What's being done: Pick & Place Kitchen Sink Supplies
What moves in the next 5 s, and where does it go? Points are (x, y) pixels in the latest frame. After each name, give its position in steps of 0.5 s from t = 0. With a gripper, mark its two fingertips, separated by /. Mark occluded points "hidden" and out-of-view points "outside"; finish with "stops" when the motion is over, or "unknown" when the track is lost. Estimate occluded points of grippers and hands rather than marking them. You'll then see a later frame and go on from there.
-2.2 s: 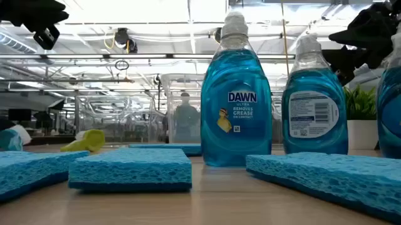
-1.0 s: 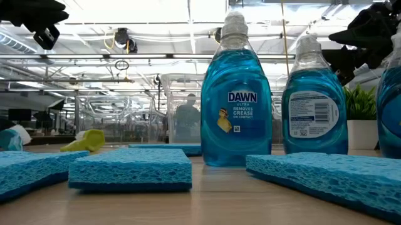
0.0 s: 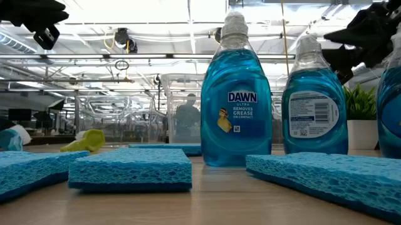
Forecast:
robot's left gripper: (70, 16)/(65, 9) (72, 15)/(68, 10) (74, 4)/outside outside stops
robot's right gripper: (315, 57)/(307, 69) (316, 39)/(307, 54) (318, 16)/(309, 31) outside outside/(331, 6) outside/(370, 23) outside outside/(354, 12) outside/(348, 18) (382, 25)/(368, 39) outside/(384, 57)

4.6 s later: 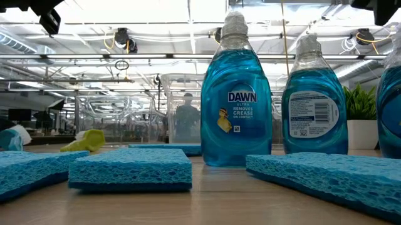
blue dish soap bottle: (393, 103) (392, 102) (391, 101) (390, 101) (390, 101) (390, 101) (387, 100) (385, 100) (379, 81) (364, 53) (333, 18)
robot's right gripper: (384, 25)/(369, 39) outside/(385, 61) outside/(387, 82) outside/(386, 81) outside/(387, 89) outside/(387, 89) (391, 71)/(379, 81) (381, 71)/(372, 80) (371, 48)/(365, 60) (356, 24)/(351, 38) outside/(319, 3)

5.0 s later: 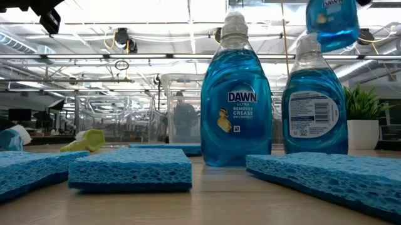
robot's right gripper: outside/(319, 3) outside outside (302, 25)/(301, 28) (312, 58)/(311, 57) (328, 88)/(326, 84) (316, 105)/(315, 98) (302, 108)/(301, 100) (299, 115)/(299, 106) (296, 123)/(297, 114) (296, 119)/(297, 114)

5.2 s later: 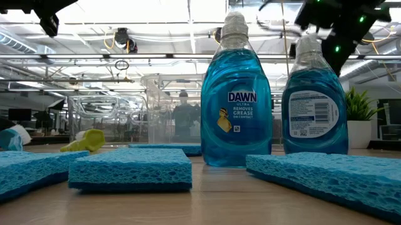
blue dish soap bottle: hidden (302, 74) (295, 13) (283, 2) (265, 44) (263, 88) (264, 112) (264, 113) (263, 114) stops
robot's right gripper: (294, 107)/(296, 104) (290, 54)/(292, 56) outside outside (258, 30)/(260, 35) (252, 69)/(255, 71) (256, 89)/(259, 88) (254, 89)/(256, 88) (250, 87)/(252, 88) (246, 91)/(249, 93) (248, 96)/(251, 98)

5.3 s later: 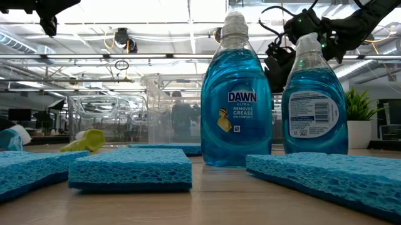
blue dish soap bottle: (262, 118) (259, 121) (257, 128) stops
blue dish soap bottle: (314, 104) (314, 104) (314, 104) (314, 104) (314, 104) (314, 104) (314, 104) (314, 104) (312, 104) (309, 104) (305, 105)
robot's right gripper: (247, 97)/(252, 99) (245, 92)/(251, 95) (252, 52)/(257, 57) (274, 20)/(273, 31) (303, 14)/(291, 34) (326, 20)/(308, 42) (315, 43)/(300, 60) (306, 49)/(293, 65) (297, 57)/(286, 69) (295, 71)/(285, 81) (290, 72)/(282, 81)

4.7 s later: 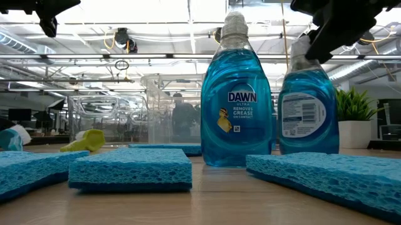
blue dish soap bottle: (308, 104) (305, 105) (305, 105) (305, 105) (304, 105) (303, 102) (300, 90) hidden hidden (274, 9) (268, 39)
robot's left gripper: (81, 0)/outside (81, 0)/outside (81, 0)/outside (81, 0)/outside (81, 0)/outside outside outside outside outside outside (81, 13)/(79, 8)
robot's right gripper: (293, 71)/(283, 81) (289, 73)/(282, 79) (292, 71)/(282, 82) (287, 63)/(274, 78) (283, 69)/(273, 80) (284, 76)/(279, 83) (282, 41)/(277, 52) outside outside outside (268, 15)/(267, 22)

